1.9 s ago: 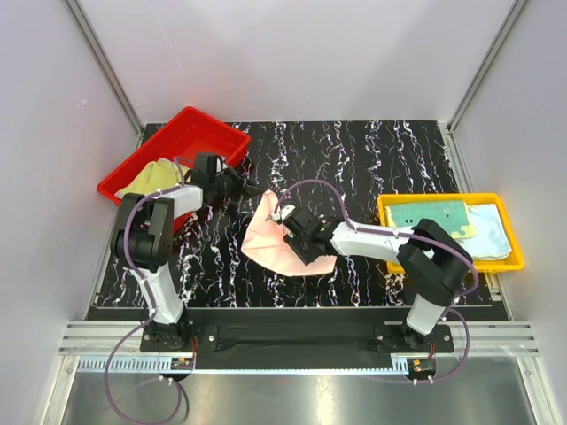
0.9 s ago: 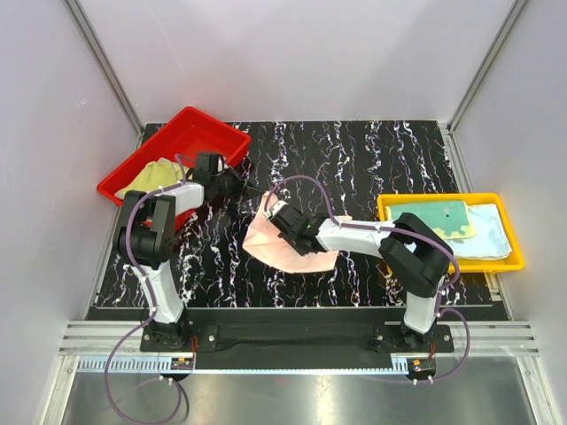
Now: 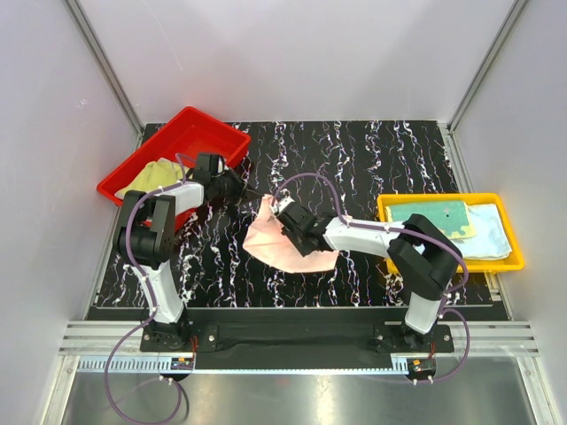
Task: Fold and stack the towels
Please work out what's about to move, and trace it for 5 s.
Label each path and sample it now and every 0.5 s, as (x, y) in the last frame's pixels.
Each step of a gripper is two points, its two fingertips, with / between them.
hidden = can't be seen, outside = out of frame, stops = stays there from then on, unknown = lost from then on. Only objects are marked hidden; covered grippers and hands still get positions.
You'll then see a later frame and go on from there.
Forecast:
pink towel: (290, 239) (290, 240) (290, 237) (291, 234) (291, 230) (291, 231) (299, 210) (322, 194) (319, 194) (305, 200) (303, 196)
robot's left gripper: (262, 194)/(262, 194) (261, 196)/(261, 196) (261, 196)/(261, 196) (261, 195)/(261, 195) (257, 174)/(257, 174) (256, 167)/(256, 167) (250, 149)/(250, 149) (245, 146)/(245, 146) (253, 145)/(253, 145) (258, 121)/(258, 121) (273, 118)/(273, 118)
robot's right gripper: (304, 247)/(307, 244) (306, 245)/(308, 244) (306, 246)/(308, 245) (309, 246)/(309, 246) (319, 212)/(319, 212) (324, 218)/(324, 218) (330, 179)/(330, 179) (391, 158)/(391, 158) (384, 158)/(384, 158) (358, 127)/(358, 127) (352, 126)/(352, 126)

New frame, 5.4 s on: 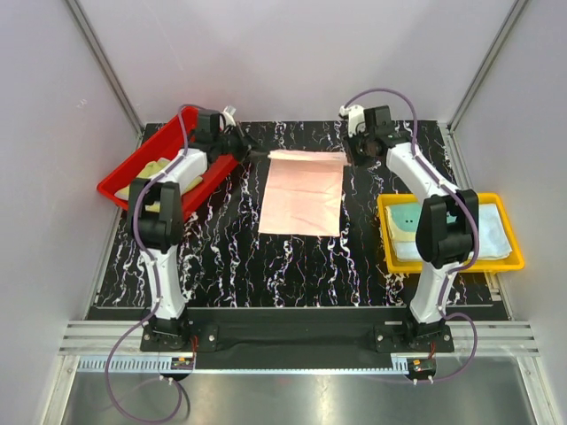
pink towel: (303, 193) (301, 198) (300, 204) (301, 212) (298, 215) (295, 216) (291, 220) (291, 222) (289, 228) stops
robot's left gripper: (268, 152)/(268, 152) (261, 195)/(261, 195) (259, 212)/(259, 212) (262, 225)/(262, 225) (257, 236)/(257, 236) (255, 220)/(255, 220) (250, 240)/(250, 240) (249, 225)/(249, 225) (244, 243)/(244, 243) (243, 250)/(246, 249) (242, 255)/(249, 253)
robot's right gripper: (349, 161)/(349, 161) (336, 207)/(336, 207) (339, 212)/(339, 212) (345, 221)/(345, 221) (339, 236)/(339, 236) (335, 230)/(335, 230) (331, 245)/(331, 245) (317, 244)/(317, 244) (325, 260)/(325, 260) (327, 265)/(329, 265) (325, 259)/(330, 259)

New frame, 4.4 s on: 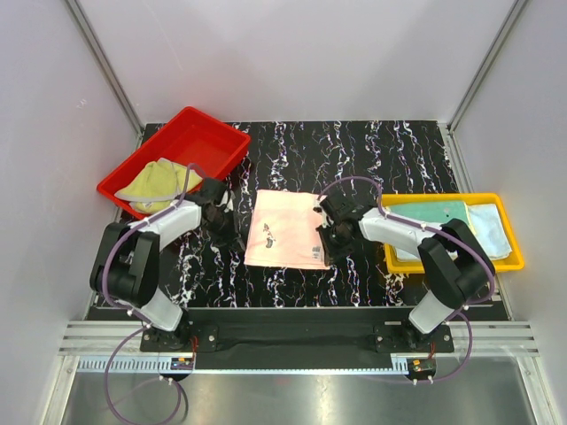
pink towel: (288, 229) (288, 229) (288, 229) (288, 229) (288, 229) (288, 229) (288, 230) (287, 233) (286, 236) (286, 240) (285, 245)
robot's left gripper: (242, 249)/(244, 249) (243, 254)/(249, 252) (243, 256)/(249, 254) (246, 255)/(246, 255) (246, 251)/(246, 251) (246, 249)/(246, 249) (248, 243)/(248, 243) (243, 272)/(243, 272) (245, 255)/(245, 255) (240, 280)/(240, 280) (244, 287)/(244, 287)

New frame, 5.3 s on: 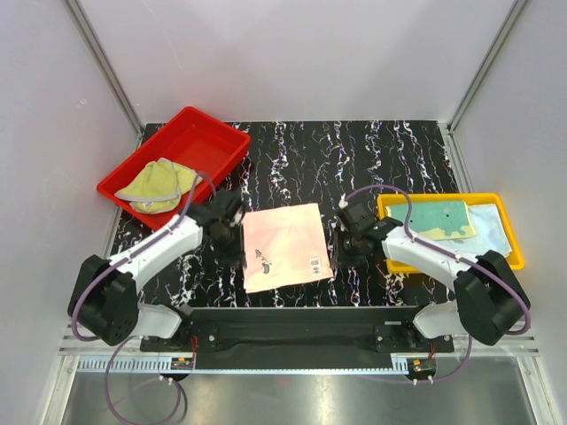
robot's left gripper: (239, 266)/(245, 265) (247, 220)/(251, 219) (250, 215)/(254, 215) (250, 208)/(257, 207) (248, 261)/(256, 259) (249, 263)/(258, 260) (249, 178)/(260, 178) (244, 200)/(254, 202) (249, 209)/(257, 210) stops
robot's right gripper: (332, 265)/(337, 265) (326, 263)/(328, 263) (334, 270)/(334, 270) (326, 235)/(327, 235) (321, 219)/(321, 219) (324, 216)/(324, 216) (320, 203)/(327, 201) (325, 204)/(332, 201) (326, 210)/(330, 209) (330, 209)/(330, 209) (330, 209)/(330, 209)

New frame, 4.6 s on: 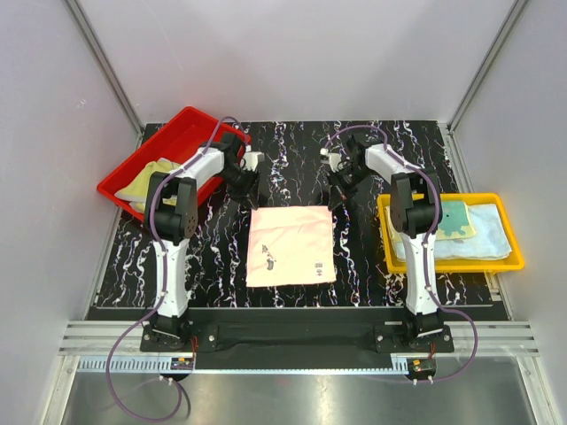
pink towel: (291, 246) (292, 245) (293, 244) (296, 241) (298, 233) (299, 228) (299, 238) (299, 243) (297, 248) (295, 252) (294, 253)
robot's left gripper: (249, 207)/(256, 208) (250, 205)/(256, 207) (256, 209)/(258, 210) (257, 208)/(257, 208) (256, 198)/(256, 198) (255, 194)/(255, 194) (255, 210)/(255, 210) (256, 236)/(256, 236) (255, 247)/(255, 247) (257, 259)/(257, 259) (253, 266)/(260, 269)
robot's right gripper: (330, 209)/(330, 209) (330, 208)/(330, 208) (331, 207)/(331, 207) (335, 202)/(335, 202) (335, 195)/(335, 195) (340, 189)/(340, 189) (343, 205)/(343, 205) (344, 225)/(344, 225) (340, 235)/(340, 235) (341, 240)/(341, 240) (336, 237)/(341, 233)

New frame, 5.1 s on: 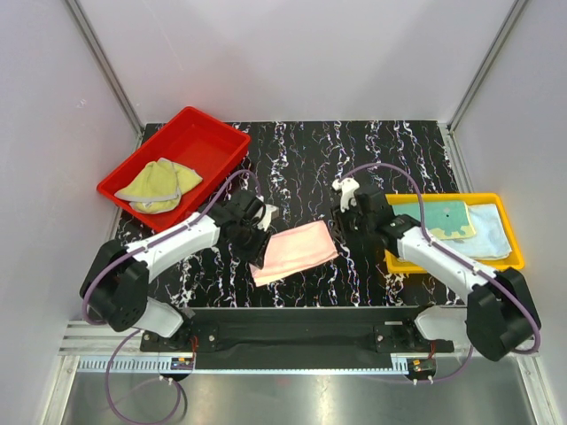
pink towel: (294, 253) (295, 254) (294, 254) (294, 253) (303, 243) (305, 242) stops
robot's left gripper: (255, 263)/(262, 266) (261, 278)/(266, 279) (253, 252)/(263, 252) (246, 255)/(255, 254) (253, 218)/(262, 217) (263, 262)/(271, 261) (257, 261)/(266, 259) (267, 253)/(275, 251) (259, 257)/(270, 255) (268, 228)/(277, 226) (263, 229)/(272, 227)
robot's right gripper: (331, 233)/(336, 230) (329, 249)/(329, 249) (330, 246)/(331, 246) (326, 232)/(326, 232) (335, 225)/(340, 226) (323, 253)/(323, 253) (334, 258)/(334, 258) (343, 249)/(343, 249) (343, 243)/(350, 245) (339, 221)/(343, 221) (342, 221)/(347, 221)

